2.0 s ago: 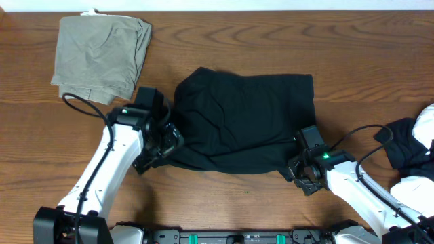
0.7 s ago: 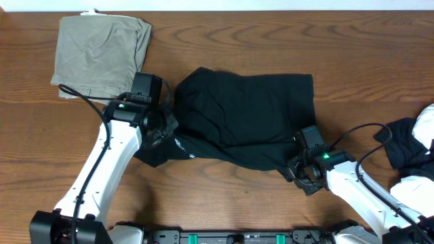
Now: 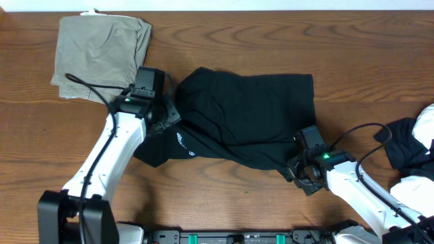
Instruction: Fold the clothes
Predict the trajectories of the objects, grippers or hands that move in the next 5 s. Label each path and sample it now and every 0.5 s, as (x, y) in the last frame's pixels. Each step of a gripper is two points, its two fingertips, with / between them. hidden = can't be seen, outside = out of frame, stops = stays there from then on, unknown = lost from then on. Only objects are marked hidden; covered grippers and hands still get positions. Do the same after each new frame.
black t-shirt: (235, 121) (233, 121) (233, 121) (233, 121) (233, 121) (233, 121) (233, 121) (227, 117) (222, 113) (194, 145) (208, 136)
robot's left gripper: (159, 122)/(174, 114) (127, 129)/(144, 111) (145, 130)/(157, 107) (137, 132)/(147, 108) (144, 132)/(152, 111) (148, 122)/(149, 120) (146, 127)/(146, 127) (122, 123)/(122, 122) (101, 114)/(101, 113) (69, 121)/(70, 120) (62, 73)/(62, 73)
robot's right gripper: (295, 176)/(296, 178) (295, 175)/(296, 177) (294, 175)/(295, 177) (293, 174)/(294, 176) (293, 174)/(294, 176) (293, 175)/(293, 175) (299, 169)/(299, 169) (317, 145)/(317, 145) (353, 123)/(353, 123) (392, 115)/(392, 115) (399, 71)/(399, 71)

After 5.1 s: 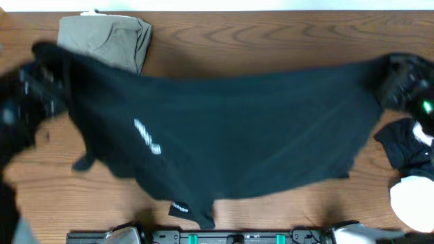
black t-shirt: (213, 131) (239, 66) (250, 26) (247, 17) (258, 22) (260, 24) (266, 55) (267, 54) (254, 12) (229, 59) (239, 86)
robot's left gripper: (62, 51)/(63, 51) outside outside outside outside outside outside outside outside (155, 22)/(155, 22) (170, 93)/(171, 93)
robot's right gripper: (392, 58)/(392, 58) (418, 0)/(418, 0) outside outside outside outside outside outside outside (371, 46)/(371, 46) (344, 94)/(344, 94)

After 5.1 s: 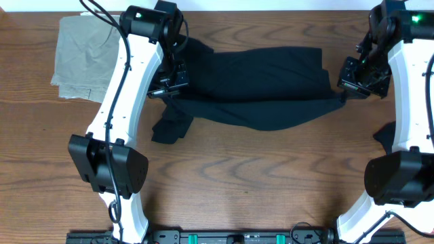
black t-shirt: (241, 87) (244, 98) (247, 108) (244, 118) (244, 125) (244, 125) (244, 125) (244, 125) (245, 124) (244, 121) (244, 118)
robot's left gripper: (170, 97)/(170, 97) (195, 103)/(196, 103) (182, 144)/(183, 144) (188, 187)/(189, 187) (187, 211)/(188, 210) (185, 208)/(186, 208) (188, 211)/(190, 210) (183, 197)/(183, 196) (178, 179)/(179, 178) (186, 153)/(186, 153) (174, 138)/(174, 138)
robot's right gripper: (345, 97)/(345, 97) (358, 112)/(358, 112) (344, 146)/(344, 146) (340, 159)/(340, 159) (355, 163)/(355, 163) (357, 168)/(357, 168) (362, 162)/(362, 162) (363, 154)/(363, 154) (355, 164)/(355, 164) (362, 162)/(362, 162) (367, 159)/(367, 159)

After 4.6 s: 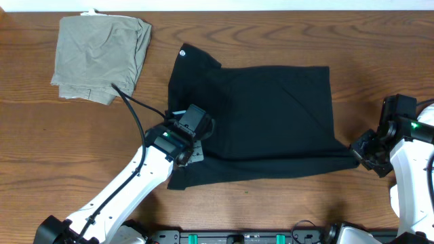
robot's left gripper: (183, 150)/(183, 150) (174, 138)/(174, 138) (176, 137)/(177, 137) (176, 138)/(177, 137) (164, 143)/(183, 140) (152, 146)/(186, 141) (139, 146)/(172, 133) (103, 171)/(130, 143) (99, 179)/(122, 148) stops
robot's right gripper: (364, 160)/(364, 160) (367, 157)/(367, 157) (363, 138)/(363, 138) (347, 130)/(347, 130) (335, 118)/(357, 135) (335, 110)/(363, 127) (261, 107)/(283, 109) (221, 108)/(238, 109) (192, 134)/(209, 132) (190, 137)/(198, 136) (192, 139)/(192, 139)

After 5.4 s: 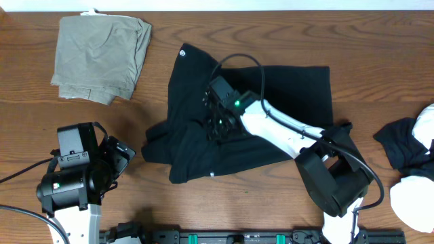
black t-shirt: (243, 115) (243, 115) (243, 115) (243, 115) (243, 115) (243, 115) (241, 116) (231, 120) (218, 122) stops
robot's left gripper: (100, 181)/(123, 151) (100, 181)/(123, 151) (137, 168)/(160, 156) (193, 167)/(194, 167) (194, 173)/(194, 173) (186, 168)/(186, 168) (178, 163)/(179, 163) (153, 164)/(154, 164) (138, 156)/(139, 155) (163, 148)/(167, 146) (170, 147)/(171, 146)
robot's right gripper: (212, 132)/(212, 132) (201, 114)/(218, 110) (216, 123)/(226, 122) (269, 116)/(269, 116) (270, 121)/(270, 121) (270, 120)/(270, 120) (273, 123)/(273, 123) (277, 123)/(277, 123) (280, 124)/(280, 124) (237, 136)/(237, 136) (231, 153)/(231, 153)

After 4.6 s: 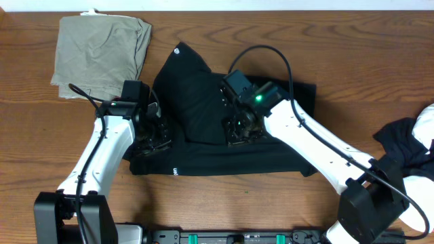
robot's left gripper: (166, 147)/(170, 145) (171, 147)/(172, 146) (168, 147)/(169, 147) (152, 146)/(153, 145) (147, 146)/(148, 145) (139, 148)/(140, 148) (142, 137)/(143, 137) (183, 161)/(184, 161) (168, 159)/(169, 159) (154, 158)/(154, 157) (153, 158)/(154, 157)
robot's right gripper: (234, 140)/(234, 140) (231, 155)/(231, 155) (248, 150)/(248, 150) (254, 154)/(254, 154) (265, 148)/(265, 148) (281, 142)/(281, 142) (281, 123)/(290, 124) (285, 124)/(289, 125) (286, 128)/(291, 129) (271, 140)/(278, 140) (258, 139)/(267, 139)

